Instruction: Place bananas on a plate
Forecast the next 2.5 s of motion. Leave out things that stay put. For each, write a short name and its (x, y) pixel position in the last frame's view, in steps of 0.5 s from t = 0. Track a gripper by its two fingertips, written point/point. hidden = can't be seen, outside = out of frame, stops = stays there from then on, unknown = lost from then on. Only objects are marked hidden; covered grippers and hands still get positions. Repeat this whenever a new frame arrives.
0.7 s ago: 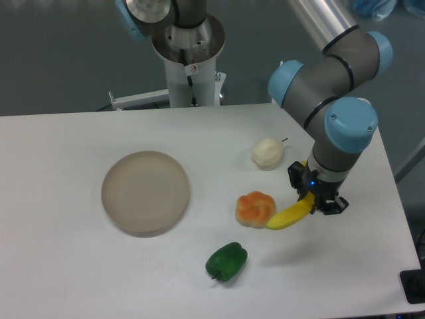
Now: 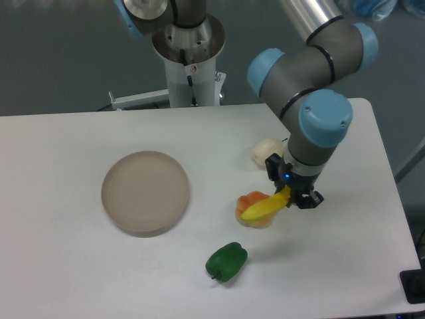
yellow banana: (278, 197) (230, 193) (181, 200) (154, 199) stops
gripper: (284, 196)/(284, 196) (235, 196)/(235, 196) (182, 207)/(182, 207) (161, 196)/(160, 194) (168, 200)/(150, 185) (185, 211)/(156, 189)

